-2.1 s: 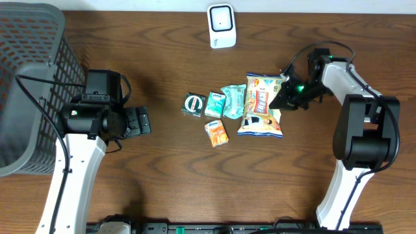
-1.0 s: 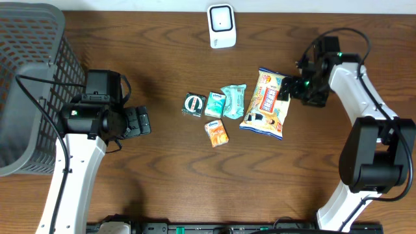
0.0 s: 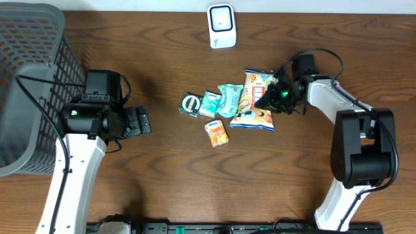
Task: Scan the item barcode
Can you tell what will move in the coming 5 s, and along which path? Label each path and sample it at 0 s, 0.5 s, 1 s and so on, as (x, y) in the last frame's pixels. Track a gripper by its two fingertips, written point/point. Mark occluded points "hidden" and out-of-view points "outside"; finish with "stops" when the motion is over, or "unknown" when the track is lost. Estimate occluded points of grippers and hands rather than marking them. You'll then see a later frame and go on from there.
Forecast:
large snack bag: (255, 100) (288, 97) (311, 93) (282, 106) (253, 108) (256, 109) (265, 112) (273, 115) stops
robot's right gripper: (258, 105)/(258, 105) (305, 95)/(305, 95) (315, 97)/(315, 97) (278, 108)/(284, 106) (246, 90)/(277, 85) (263, 91)/(268, 91) (269, 113)/(272, 113) (277, 108)/(287, 108) (268, 100)/(295, 100) (269, 100)/(295, 100) (275, 108)/(286, 108)

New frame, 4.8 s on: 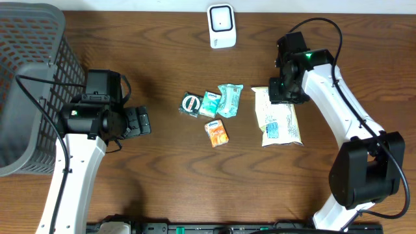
large snack bag: (277, 116) (273, 115) (268, 115) (268, 115) (268, 115) (268, 114) (268, 114) (261, 110) (255, 108) stops
robot's right gripper: (274, 99)/(286, 99) (274, 124)/(285, 124) (262, 125)/(275, 125) (268, 93)/(281, 92) (259, 94)/(272, 93) (257, 92)/(272, 91) (281, 116)/(299, 115) (264, 109)/(280, 109) (259, 107)/(276, 108) (262, 98)/(279, 98) (243, 126)/(258, 124)

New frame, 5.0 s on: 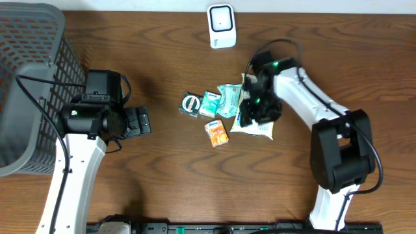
robot's right gripper: (243, 126)/(258, 124) (262, 131)/(279, 130) (265, 123)/(284, 123) (237, 120)/(260, 118) (238, 126)/(260, 123) (248, 130)/(269, 127) (254, 111)/(268, 110) (260, 110)/(269, 110) (262, 119)/(275, 119) (248, 113)/(265, 112) (232, 118)/(248, 114)

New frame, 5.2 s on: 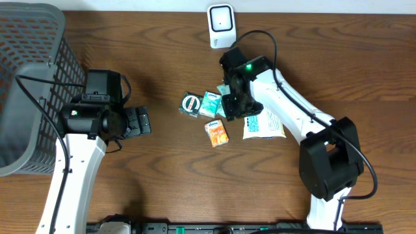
large snack bag: (262, 108) (262, 108) (262, 108) (262, 108) (262, 108) (259, 108) (257, 109) (256, 113) (249, 118) (243, 124) (244, 118)
robot's right gripper: (228, 118)/(243, 114) (232, 127)/(244, 125) (237, 118)/(256, 114) (267, 99)/(297, 100) (260, 115)/(283, 118) (260, 115)/(266, 116) (263, 120)/(263, 120) (264, 105)/(264, 105) (256, 103)/(264, 101) (248, 123)/(273, 128) (236, 134)/(244, 137)

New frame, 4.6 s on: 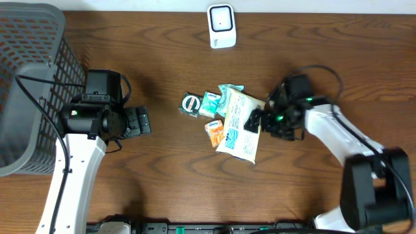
large snack bag: (241, 125) (245, 116) (249, 107) (261, 109) (268, 113) (265, 114) (266, 120) (266, 120) (269, 115) (269, 111) (268, 110)
robot's right gripper: (244, 130)/(269, 136) (238, 136)/(239, 136) (252, 121)/(252, 121) (260, 123)/(277, 118) (249, 122)/(270, 121) (249, 139)/(267, 139) (287, 115)/(307, 122) (257, 132)/(267, 134) (273, 131)/(286, 136) (267, 102)/(281, 107) (251, 107)/(265, 109)

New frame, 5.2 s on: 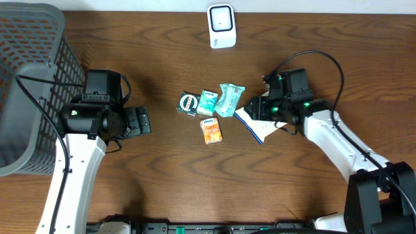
large snack bag: (268, 110) (270, 110) (270, 110) (270, 110) (270, 110) (270, 110) (273, 112) (276, 114) (270, 114) (265, 113) (259, 114)
robot's right gripper: (244, 107)/(258, 108) (245, 124)/(260, 124) (263, 127)/(286, 129) (273, 111)/(300, 121) (261, 103)/(276, 108) (243, 106)/(257, 107) (246, 119)/(266, 120) (270, 112)/(297, 122) (281, 109)/(306, 122) (273, 105)/(288, 114) (268, 116)/(269, 117)

